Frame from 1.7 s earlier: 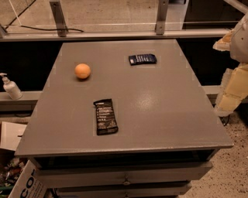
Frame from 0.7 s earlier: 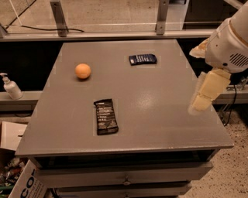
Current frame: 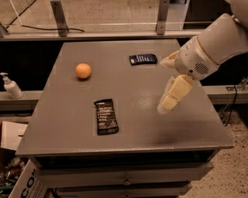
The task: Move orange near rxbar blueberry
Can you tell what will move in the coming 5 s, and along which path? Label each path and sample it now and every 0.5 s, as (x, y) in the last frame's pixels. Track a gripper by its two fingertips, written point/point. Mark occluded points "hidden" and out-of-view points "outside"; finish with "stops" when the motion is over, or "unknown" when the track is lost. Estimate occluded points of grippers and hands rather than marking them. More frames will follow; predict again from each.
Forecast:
robot gripper: (161, 111)/(161, 63) (151, 110)/(152, 66) (146, 108)/(148, 66) (143, 105)/(146, 64) (133, 101)/(136, 61) (118, 99)/(123, 60) (103, 97)/(111, 62) (91, 92)/(103, 60) (85, 87)/(100, 58) (79, 84)/(98, 57) (77, 79)/(92, 60)

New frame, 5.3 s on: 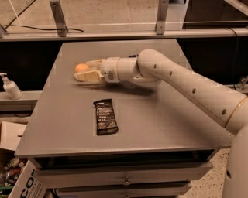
orange: (83, 71) (83, 72) (90, 70) (117, 72) (151, 79) (149, 76) (147, 67) (150, 61) (154, 57) (155, 59) (156, 60)
robot gripper: (76, 76)/(87, 63) (79, 76)/(87, 65) (85, 74)/(94, 63) (112, 76)/(121, 65) (145, 82)/(156, 73) (144, 80)/(155, 70) (141, 71)/(152, 61) (144, 64)/(155, 55) (149, 60)/(159, 51) (150, 61)/(160, 53) (151, 63)/(161, 54)

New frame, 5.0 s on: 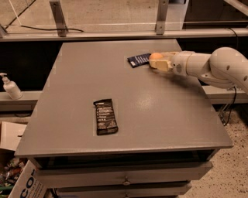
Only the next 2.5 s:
robot gripper: (151, 63)/(161, 54) (151, 63)/(162, 55) (149, 67)/(164, 55) (146, 70)/(168, 53) (147, 70)/(174, 49) (165, 66)/(188, 45)

